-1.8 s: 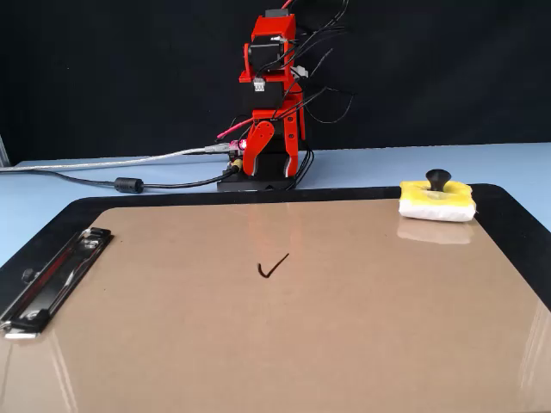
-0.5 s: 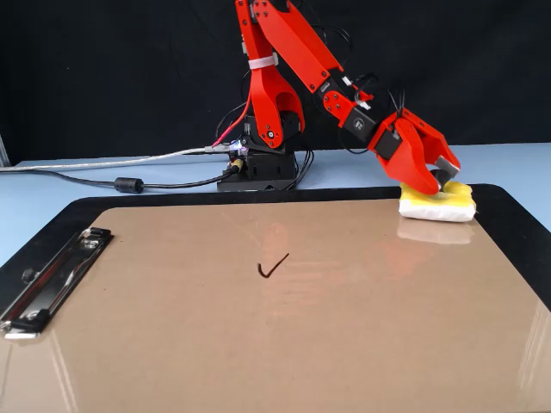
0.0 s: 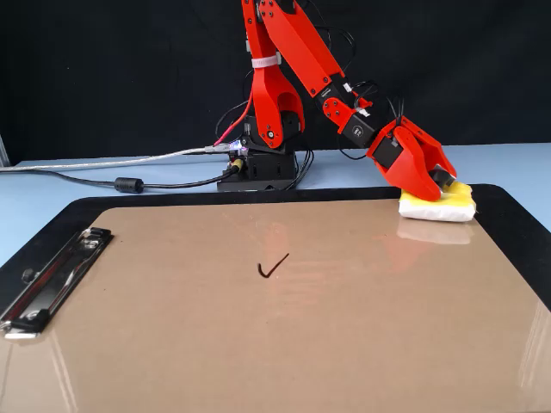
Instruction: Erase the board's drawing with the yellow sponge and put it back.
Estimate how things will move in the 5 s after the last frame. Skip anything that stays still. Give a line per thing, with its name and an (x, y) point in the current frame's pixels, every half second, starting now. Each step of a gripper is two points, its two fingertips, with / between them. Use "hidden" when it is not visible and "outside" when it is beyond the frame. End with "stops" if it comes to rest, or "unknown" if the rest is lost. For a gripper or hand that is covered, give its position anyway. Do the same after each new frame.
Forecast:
yellow sponge with black knob: (437, 200) (437, 200) (378, 213) (319, 227) (278, 234) (266, 231) (266, 235) (267, 240) (268, 255) (266, 285) (268, 279)
red robot gripper: (437, 200)/(453, 181) (437, 198)/(447, 182) (372, 209)/(389, 199) (307, 221)/(332, 216) (264, 227)/(293, 226) (254, 225)/(282, 225) (255, 228)/(282, 228) (255, 233)/(284, 233) (255, 248)/(286, 248) (251, 277)/(285, 277) (253, 272)/(287, 272)

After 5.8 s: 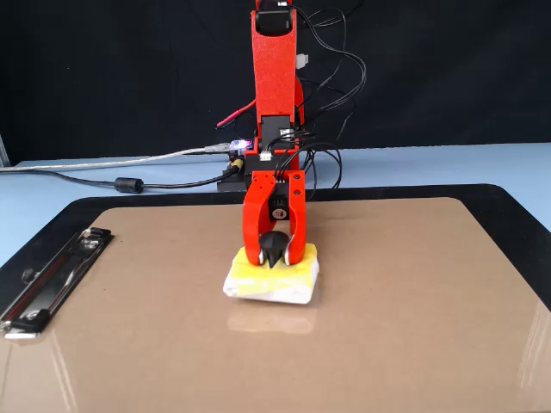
yellow sponge with black knob: (272, 271) (315, 231) (275, 254) (246, 256) (233, 250) (227, 262) (278, 213) (416, 161) (430, 184) (438, 179) (439, 199)
red robot gripper: (257, 263)/(290, 263) (301, 226)/(328, 223) (264, 245)/(292, 244) (233, 245)/(263, 247) (220, 238)/(249, 242) (214, 249)/(243, 253) (265, 203)/(298, 202) (409, 159)/(430, 144) (428, 185)/(444, 167) (437, 178)/(452, 160) (390, 164)/(420, 147)

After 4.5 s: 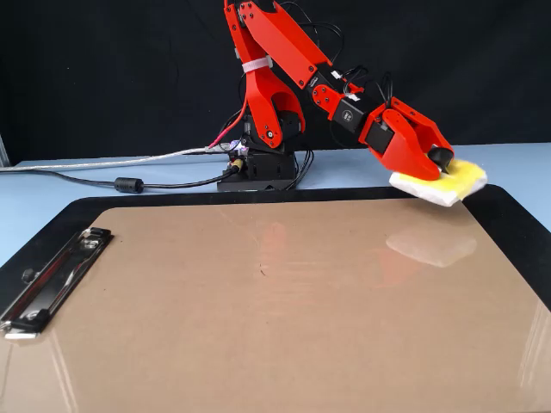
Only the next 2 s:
yellow sponge with black knob: (438, 179) (439, 199) stops
red robot gripper: (437, 178)/(452, 160) (390, 164)/(420, 147) (280, 178)/(327, 173) (254, 177)/(293, 176) (251, 180)/(289, 181)

